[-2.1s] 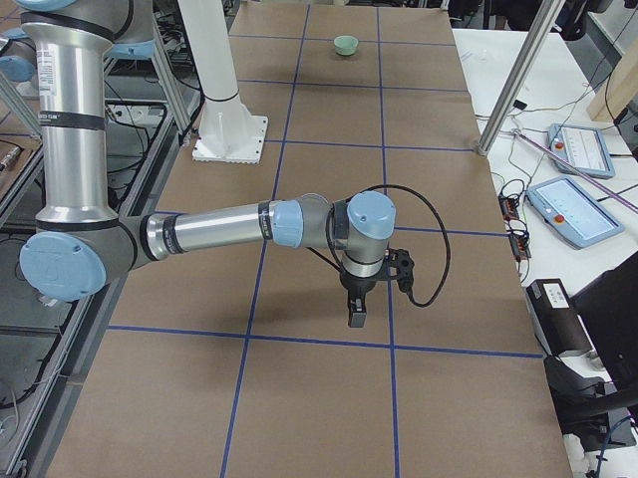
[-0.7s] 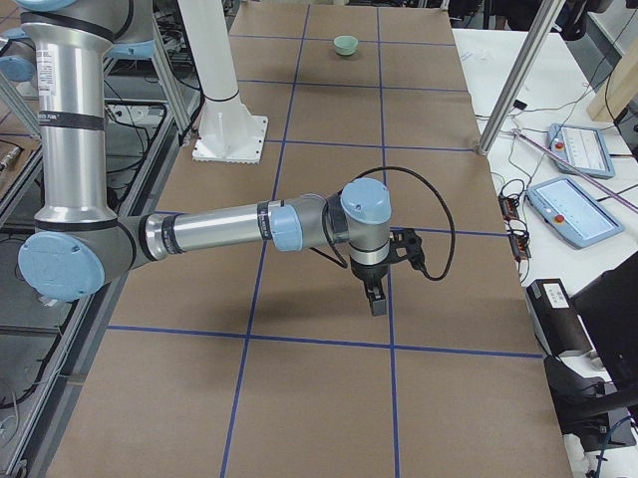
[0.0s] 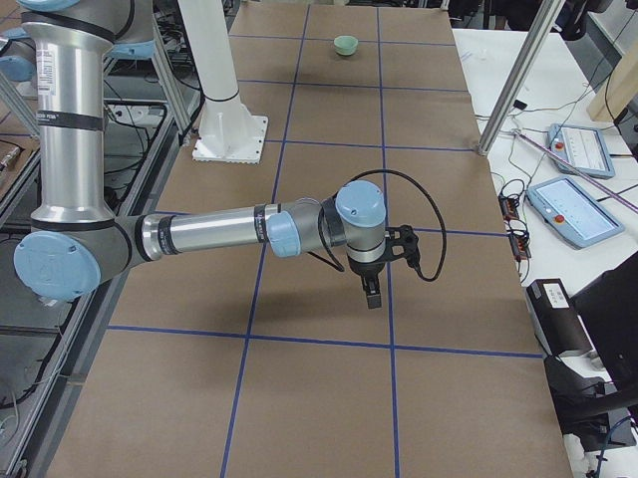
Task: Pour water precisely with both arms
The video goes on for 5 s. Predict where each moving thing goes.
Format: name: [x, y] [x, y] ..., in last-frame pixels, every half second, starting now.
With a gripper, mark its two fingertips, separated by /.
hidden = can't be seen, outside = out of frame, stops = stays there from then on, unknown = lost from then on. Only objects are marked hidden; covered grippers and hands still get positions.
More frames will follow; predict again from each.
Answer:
pale green bowl: [346, 45] [346, 45] [346, 45] [347, 45] [348, 47] [350, 49] [363, 71] [373, 93] [365, 111] [357, 129] [352, 139]
robot's left gripper: outside [366, 3]/[360, 11] [359, 25]/[354, 32] [353, 34]/[348, 40] [349, 42]/[346, 44] [354, 45]/[354, 45] [374, 56]/[374, 56] [374, 93]/[374, 93] [361, 125]/[361, 125] [355, 132]/[355, 133] [361, 120]/[359, 126]

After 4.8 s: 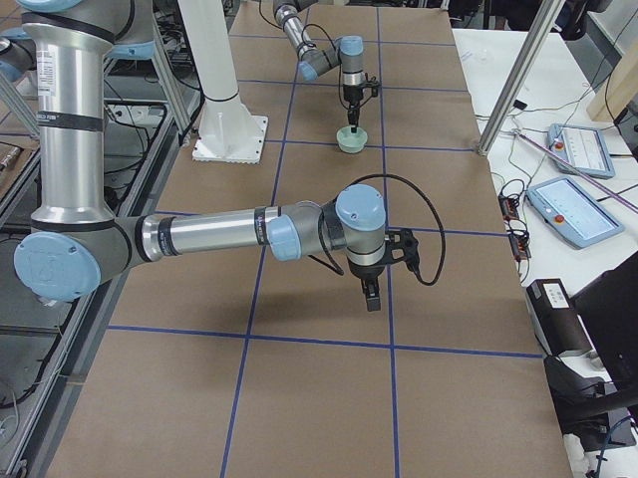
robot's left gripper: [356, 130]/[354, 133] [366, 90]/[362, 99] [374, 44]/[366, 55] [379, 11]/[370, 21] outside/[364, 4] stops
robot's right gripper: [367, 272]/[373, 305] [368, 258]/[375, 291] [370, 213]/[370, 243] [366, 186]/[360, 210] [361, 194]/[352, 213] [356, 206]/[344, 223] [361, 219]/[348, 236] [365, 228]/[352, 244] [369, 237]/[356, 253] [377, 244]/[363, 258] [383, 248]/[371, 260]

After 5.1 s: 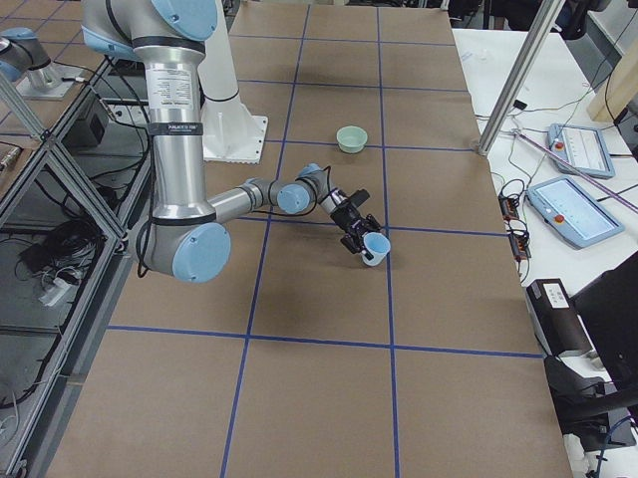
light blue cup: [375, 248] [386, 225] [386, 201] [379, 175] [369, 163] [359, 152] [348, 141] [345, 140] [342, 139] [341, 136] [340, 132]
robot's left gripper: outside/[360, 2] outside outside stops
robot's right gripper: [385, 247]/[373, 259] [396, 223]/[389, 237] [393, 196]/[393, 209] [378, 171]/[389, 180] [361, 147]/[376, 155] [351, 141]/[366, 147] [345, 137]/[360, 144] [343, 137]/[357, 143] [340, 136]/[354, 143] [339, 134]/[352, 141] [338, 131]/[351, 138]

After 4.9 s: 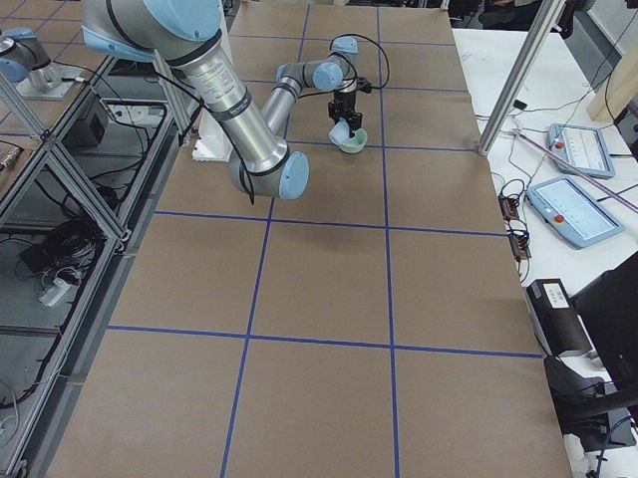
light blue cup: [340, 132] [339, 128] [338, 124] [337, 119] [339, 116] [344, 114] [349, 113] [375, 119] [394, 141] [409, 172] [414, 213]
robot's left gripper: outside outside outside outside outside outside outside outside outside [384, 23]/[381, 27] [379, 55]/[378, 63]
robot's right gripper: [338, 131]/[351, 138] [336, 129]/[349, 136] [336, 124]/[349, 130] [335, 121]/[347, 127] [334, 118]/[346, 123] [335, 114]/[347, 119] [347, 112]/[358, 119] [372, 112]/[384, 122] [402, 130]/[413, 142] [415, 162]/[424, 178] [411, 211]/[420, 229]

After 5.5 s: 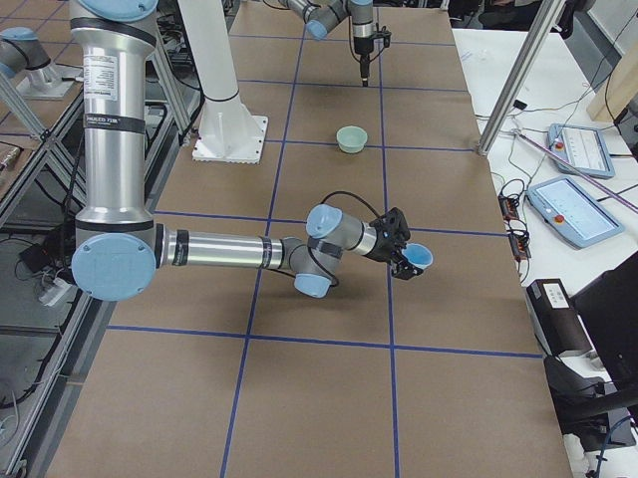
light blue cup: [415, 259] [407, 261] [396, 264] [381, 269] [372, 271] [373, 272] [374, 273] [374, 273] [374, 273] [374, 273] hidden
robot's left gripper: [366, 78]/[365, 87] [358, 88]/[358, 98] [357, 89]/[357, 99] [357, 89]/[356, 99] [357, 89]/[356, 99] [357, 89]/[356, 99] [351, 95]/[352, 106] [343, 108]/[345, 120] [343, 113]/[346, 124] [345, 117]/[348, 127] [352, 123]/[354, 131]
robot's right gripper: [415, 252]/[421, 271] [416, 257]/[420, 276] [395, 258]/[400, 276] [384, 260]/[387, 278] [379, 257]/[383, 280] [383, 249]/[387, 273] [396, 261]/[401, 288] [407, 276]/[414, 306] [413, 281]/[423, 314] [406, 295]/[416, 331] [386, 313]/[395, 349]

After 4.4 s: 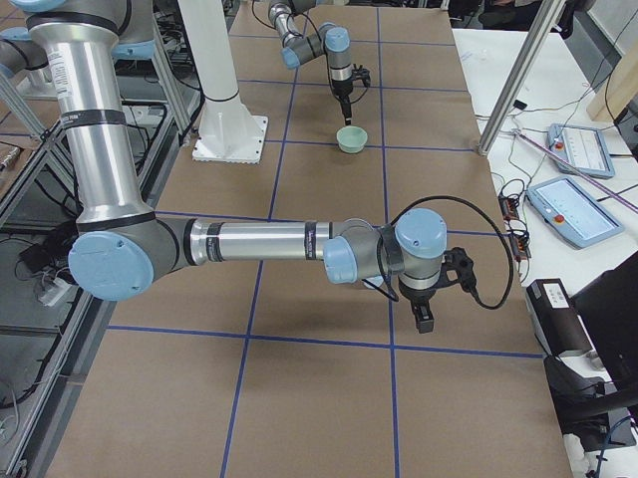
pale green bowl: [352, 139] [352, 139] [352, 139] [352, 139] [356, 140] [360, 121] [363, 99] [359, 79] [356, 66] stops
robot's left gripper: [345, 116]/[348, 126] [351, 122]/[353, 131] [353, 126]/[355, 132] [354, 130]/[355, 134] [354, 132]/[355, 132] [361, 121]/[361, 121] [363, 94]/[363, 94] [360, 70]/[360, 70] [358, 57]/[358, 57] stops
robot's right gripper: [411, 290]/[421, 325] [388, 311]/[397, 347] [382, 317]/[390, 353] [381, 318]/[390, 354] [382, 318]/[391, 354] [381, 319]/[390, 356] [379, 323]/[388, 359] stops

